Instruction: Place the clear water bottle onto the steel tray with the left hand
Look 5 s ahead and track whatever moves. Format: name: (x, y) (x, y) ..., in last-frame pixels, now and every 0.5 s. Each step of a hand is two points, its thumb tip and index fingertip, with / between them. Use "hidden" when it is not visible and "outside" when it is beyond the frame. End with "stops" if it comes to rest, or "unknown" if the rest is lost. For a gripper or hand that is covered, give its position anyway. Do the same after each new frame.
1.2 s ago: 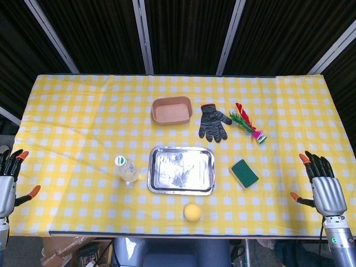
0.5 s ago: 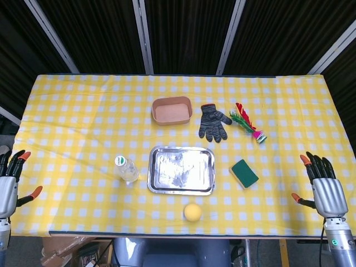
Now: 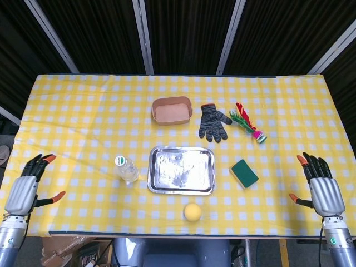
clear water bottle: (127, 170) (127, 170) (127, 170) (123, 169) (126, 162) (131, 154) (120, 155) (125, 164) (147, 168) (156, 167) (173, 169)
left hand: (65, 192)/(56, 156) (111, 192)/(109, 157) (128, 184)/(125, 153) (132, 176)/(132, 160) (135, 170)/(136, 154) (141, 164)/(145, 146) (131, 165)/(134, 147) (134, 173)/(137, 157) (155, 179)/(159, 159) (166, 178)/(168, 159) (181, 179)/(183, 162)
right hand: (290, 194)/(298, 156) (288, 194)/(295, 155) (288, 194)/(295, 156) (287, 195)/(294, 156) (286, 196)/(292, 157) stops

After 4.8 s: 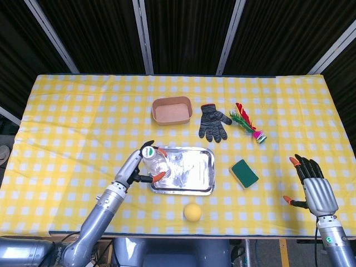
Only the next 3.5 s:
clear water bottle: (156, 163) (174, 169) (106, 152) (97, 157) (154, 161) (173, 164) (173, 167) (173, 167)
left hand: (165, 173)/(166, 156) (182, 180)/(184, 163) (118, 160)/(117, 144) (107, 162)/(106, 148) (163, 168)/(159, 151) (181, 171)/(175, 152) (182, 179)/(177, 147) (151, 180)/(144, 140)

